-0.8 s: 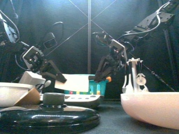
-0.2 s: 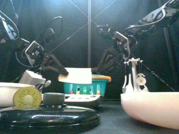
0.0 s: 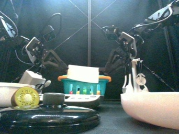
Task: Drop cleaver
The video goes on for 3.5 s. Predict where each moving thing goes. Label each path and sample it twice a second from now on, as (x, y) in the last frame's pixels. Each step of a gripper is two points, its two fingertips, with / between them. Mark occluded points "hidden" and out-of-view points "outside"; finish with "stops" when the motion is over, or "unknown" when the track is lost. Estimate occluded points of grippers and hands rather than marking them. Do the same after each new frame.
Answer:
white toy cleaver with dark handle: (87, 74) (105, 86) (111, 102) stops
toy kiwi half: (25, 99) (7, 99) (7, 100) stops
gray and white tray with holes: (68, 101) (68, 101) (68, 101) (68, 101) (68, 101) (68, 101) (68, 99) (69, 97)
robot's left gripper: (68, 70)/(66, 66) (67, 62)/(64, 56) (64, 60)/(61, 54) (65, 66)/(65, 60) (71, 85)/(75, 80) (73, 86)/(77, 84) (72, 92)/(75, 92) (72, 94)/(74, 94)
robot's right gripper: (106, 69)/(107, 72) (118, 74)/(120, 76) (117, 78)/(122, 83) (115, 76)/(119, 81) (116, 77)/(120, 82) (116, 81)/(120, 85) (115, 83)/(119, 87) (115, 84)/(120, 88)

